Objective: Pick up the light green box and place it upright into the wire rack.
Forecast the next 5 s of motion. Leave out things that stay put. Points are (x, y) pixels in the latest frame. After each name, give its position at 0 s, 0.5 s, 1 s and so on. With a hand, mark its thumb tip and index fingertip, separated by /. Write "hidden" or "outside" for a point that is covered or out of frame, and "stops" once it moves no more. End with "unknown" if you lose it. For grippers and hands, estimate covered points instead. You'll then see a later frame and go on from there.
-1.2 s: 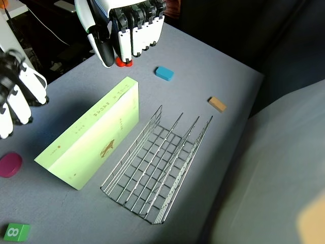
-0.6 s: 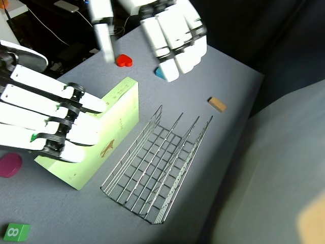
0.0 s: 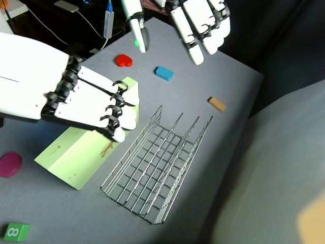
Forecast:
light green box: (93, 134) (93, 134) (93, 134) (92, 132) (88, 128) (89, 123) (109, 116) (129, 108) (131, 117) (134, 126) (136, 135)
left robot hand: (69, 76)/(138, 101) (84, 93)/(142, 102) (91, 108)/(138, 118) (93, 108)/(131, 115) (88, 99)/(127, 108) (88, 89)/(128, 99) (109, 76)/(150, 83) (129, 64)/(172, 67) (134, 79)/(174, 84) (138, 94)/(176, 99) (140, 106)/(173, 108)
right robot hand: (144, 51)/(200, 64) (152, 46)/(203, 56) (150, 46)/(199, 58) (150, 45)/(199, 57) (150, 46)/(199, 58) (149, 46)/(198, 59) (149, 46)/(197, 59) (148, 46)/(196, 59) (148, 47)/(196, 59) (147, 47)/(195, 59) (144, 48)/(191, 62)

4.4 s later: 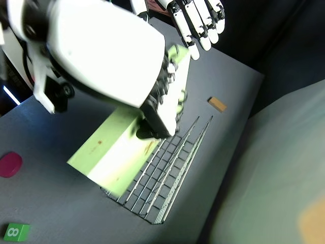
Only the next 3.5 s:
light green box: (133, 125) (136, 133) (138, 142) (140, 149) stops
left robot hand: (138, 91)/(177, 98) (139, 103)/(174, 106) (141, 115)/(171, 115) (142, 123)/(169, 121) (139, 122)/(175, 124) (119, 116)/(176, 125) (71, 111)/(141, 127) (36, 114)/(108, 137)
right robot hand: (148, 47)/(196, 59) (144, 48)/(192, 62) (140, 49)/(188, 64) (134, 51)/(182, 68) (127, 55)/(175, 73) (120, 60)/(168, 80) (113, 65)/(161, 87) (110, 66)/(158, 88)

